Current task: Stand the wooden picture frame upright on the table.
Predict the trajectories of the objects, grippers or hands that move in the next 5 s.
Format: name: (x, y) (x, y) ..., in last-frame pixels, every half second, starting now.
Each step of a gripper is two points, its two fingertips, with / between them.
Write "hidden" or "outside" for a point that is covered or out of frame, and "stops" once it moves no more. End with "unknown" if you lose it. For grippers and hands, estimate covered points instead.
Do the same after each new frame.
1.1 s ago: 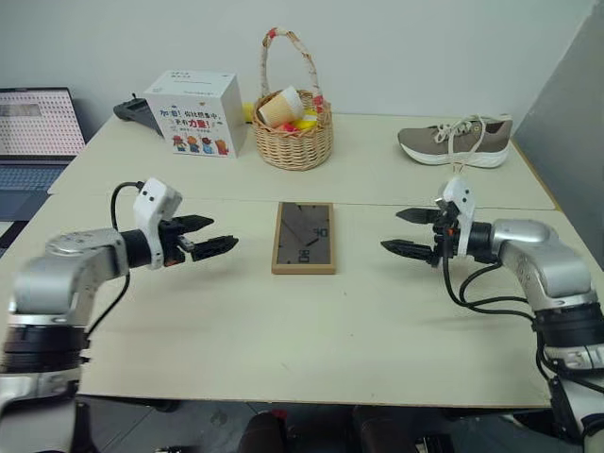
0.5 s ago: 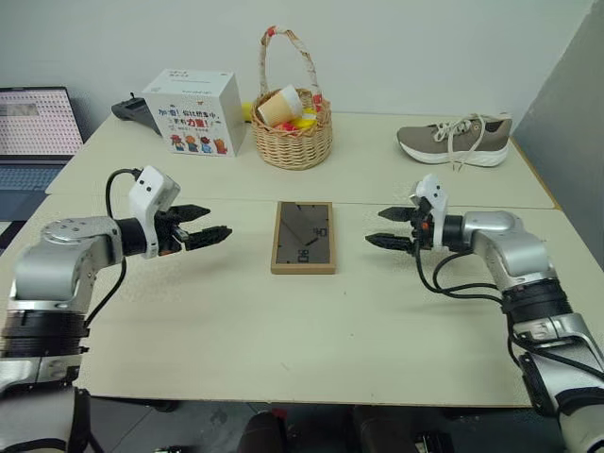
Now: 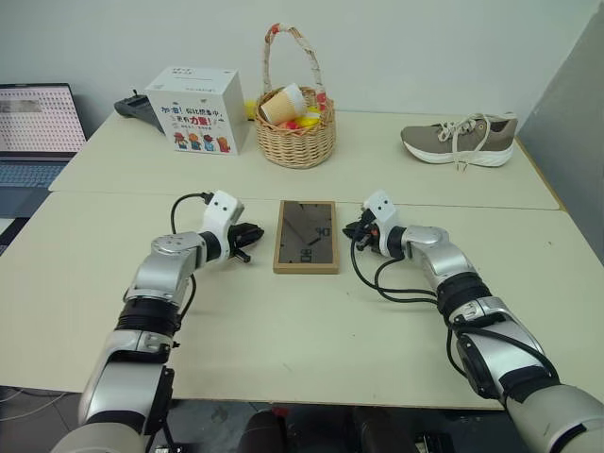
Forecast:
wooden picture frame: (304, 237) (305, 255) (306, 278) (301, 285) (292, 287) (285, 290) (290, 266) (296, 243) (301, 233) (307, 245) (312, 257)
left gripper: (259, 227)/(264, 231) (259, 260)/(263, 263) (253, 299)/(258, 302) (266, 319)/(270, 320) (281, 316)/(286, 312) (294, 314)/(300, 307) (293, 299)/(299, 292) (292, 283)/(298, 277) (294, 276)/(300, 271) (299, 287)/(304, 282) (303, 298)/(309, 292)
right gripper: (346, 226)/(342, 230) (349, 246)/(345, 249) (356, 269)/(352, 272) (350, 273)/(346, 276) (334, 276)/(330, 278) (322, 277)/(318, 280) (314, 246)/(302, 261) (307, 214)/(287, 241) (308, 198)/(283, 234) (318, 200)/(305, 237) (327, 202)/(327, 241)

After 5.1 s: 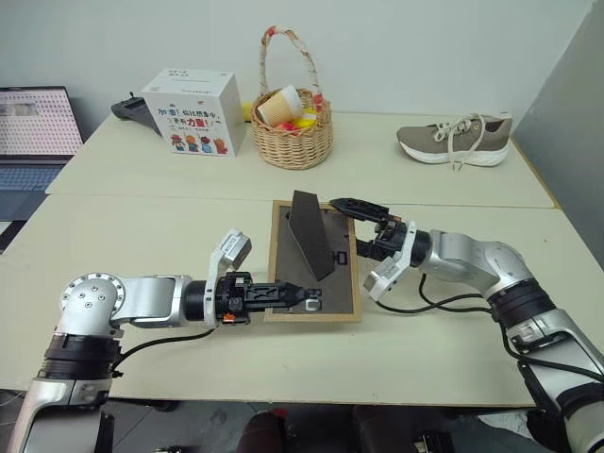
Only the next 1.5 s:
wooden picture frame: (313, 260) (314, 250) (314, 240) (302, 223)
left gripper: (304, 300)/(310, 294) (303, 287)/(309, 280) (285, 260)/(296, 253) (237, 239)/(269, 250)
right gripper: (329, 202)/(331, 242) (328, 219)/(331, 233) (329, 222)/(330, 235) (313, 241)/(309, 250)

